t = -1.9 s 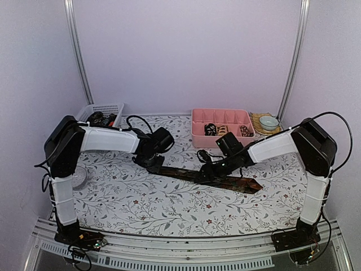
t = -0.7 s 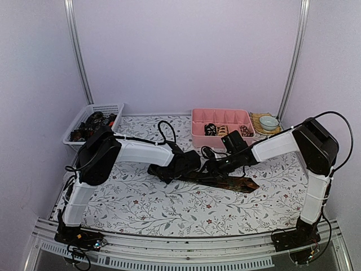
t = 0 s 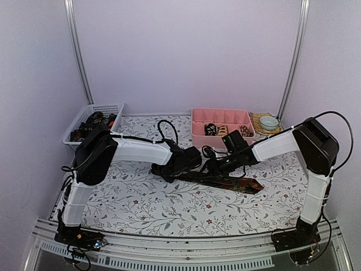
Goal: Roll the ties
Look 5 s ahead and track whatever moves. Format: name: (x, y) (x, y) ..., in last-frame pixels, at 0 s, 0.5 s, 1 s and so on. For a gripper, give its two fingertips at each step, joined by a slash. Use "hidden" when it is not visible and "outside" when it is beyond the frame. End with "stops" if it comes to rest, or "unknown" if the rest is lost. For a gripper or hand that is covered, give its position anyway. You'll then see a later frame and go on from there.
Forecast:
robot's left gripper: (157, 167)/(164, 173) (156, 165)/(165, 173) (156, 163)/(166, 172) (157, 155)/(171, 167) (143, 145)/(156, 149) (148, 157)/(156, 158) (153, 162)/(158, 163) (158, 165)/(162, 166) (161, 165)/(165, 166) (151, 157)/(165, 164) (154, 150)/(159, 169)
robot's right gripper: (198, 176)/(203, 178) (197, 174)/(203, 177) (197, 174)/(202, 177) (196, 171)/(201, 174) (184, 151)/(189, 155) (165, 158)/(170, 161) (164, 159)/(168, 163) (166, 164)/(170, 168) (167, 169)/(172, 172) stops

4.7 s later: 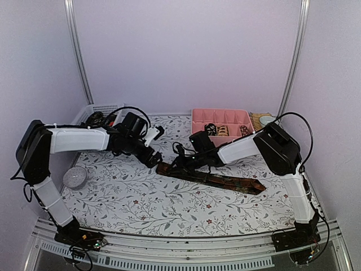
robot's left gripper: (147, 148)/(161, 161) (158, 153)/(160, 171) (163, 162)/(163, 174) (164, 166)/(164, 175) (159, 162)/(162, 178) (152, 173)/(161, 177) (158, 172)/(165, 169) (162, 170)/(168, 168) (164, 170)/(166, 169) stops
robot's right gripper: (168, 170)/(171, 172) (168, 171)/(171, 172) (168, 171)/(171, 173) (168, 171)/(172, 174) (169, 173)/(172, 174) (169, 173)/(172, 174) (169, 173)/(172, 175) (169, 173)/(172, 175) (169, 173)/(172, 175) (176, 174)/(181, 176) (180, 158)/(186, 157)

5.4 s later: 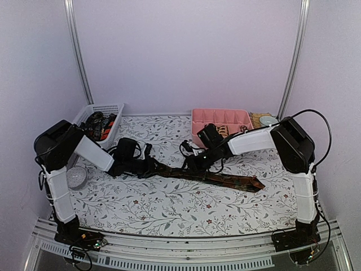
dark green and orange patterned tie: (213, 178) (212, 179) (211, 181) (211, 184) (214, 188) (216, 191) (217, 191) (218, 191) (221, 194) (225, 197) (225, 197)
robot's left gripper: (161, 171)/(164, 169) (161, 171)/(164, 169) (157, 170)/(159, 169) (158, 167)/(161, 167) (163, 165)/(166, 167) (165, 166)/(169, 169) (169, 167)/(173, 171) (171, 169)/(177, 174) (174, 170)/(182, 178) (175, 170)/(187, 180) (174, 169)/(186, 180)
robot's right gripper: (181, 172)/(187, 171) (181, 175)/(186, 175) (180, 175)/(185, 175) (180, 176)/(185, 176) (186, 176)/(190, 179) (191, 176)/(194, 181) (192, 175)/(195, 180) (193, 174)/(196, 180) (193, 173)/(196, 178) stops

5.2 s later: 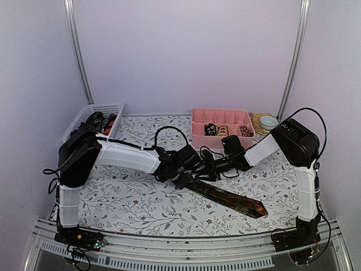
robot's left gripper: (173, 169)/(185, 180) (175, 171)/(180, 177) (178, 175)/(182, 182) (175, 170)/(183, 183) (178, 169)/(188, 183) (181, 164)/(194, 176) (170, 154)/(180, 159) (173, 168)/(179, 171) (177, 173)/(181, 176) (180, 177)/(185, 179) (171, 174)/(181, 178)
robot's right gripper: (193, 171)/(196, 177) (193, 171)/(196, 177) (193, 171)/(196, 176) (193, 171)/(196, 176) (193, 171)/(196, 176) (192, 170)/(196, 176) (193, 170)/(198, 177) (185, 173)/(192, 180) (184, 173)/(190, 180) (188, 180)/(192, 184) (190, 181)/(194, 184)

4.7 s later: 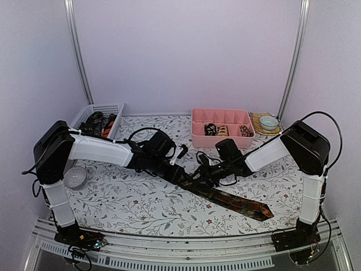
robot's left gripper: (178, 176)/(186, 179) (169, 173)/(179, 179) (170, 170)/(175, 185) (179, 173)/(180, 187) (181, 175)/(182, 184) (172, 171)/(177, 184) (173, 175)/(180, 176) (183, 179)/(188, 178) (184, 179)/(188, 179) (185, 179)/(187, 179) (183, 180)/(185, 179)
robot's right gripper: (189, 180)/(193, 184) (191, 180)/(194, 183) (190, 181)/(194, 183) (190, 181)/(193, 183) (190, 179)/(194, 183) (191, 179)/(194, 182) (191, 179)/(194, 182) (191, 179)/(194, 182) (191, 179)/(194, 182) (190, 179)/(194, 182) (198, 180)/(204, 183)

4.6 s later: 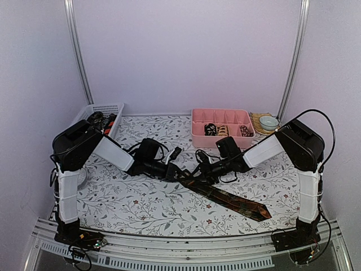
dark green and orange patterned tie: (225, 198) (220, 200) (216, 203) (212, 202) (208, 198) (207, 197) (208, 200) (208, 201) (208, 201) (209, 202) (209, 204)
robot's left gripper: (185, 179)/(187, 179) (182, 180)/(184, 179) (172, 178)/(175, 177) (172, 176)/(175, 176) (163, 169)/(167, 171) (168, 172)/(171, 175) (173, 176)/(175, 180) (175, 177)/(178, 183) (176, 178)/(182, 186) (176, 180)/(182, 188) (177, 182)/(184, 189)
robot's right gripper: (190, 178)/(194, 182) (198, 181)/(204, 183) (192, 187)/(198, 187) (191, 187)/(198, 185) (197, 182)/(206, 181) (200, 182)/(207, 184) (202, 179)/(209, 182) (203, 179)/(209, 182) (207, 187)/(211, 189) (202, 192)/(206, 194) (201, 191)/(204, 193)

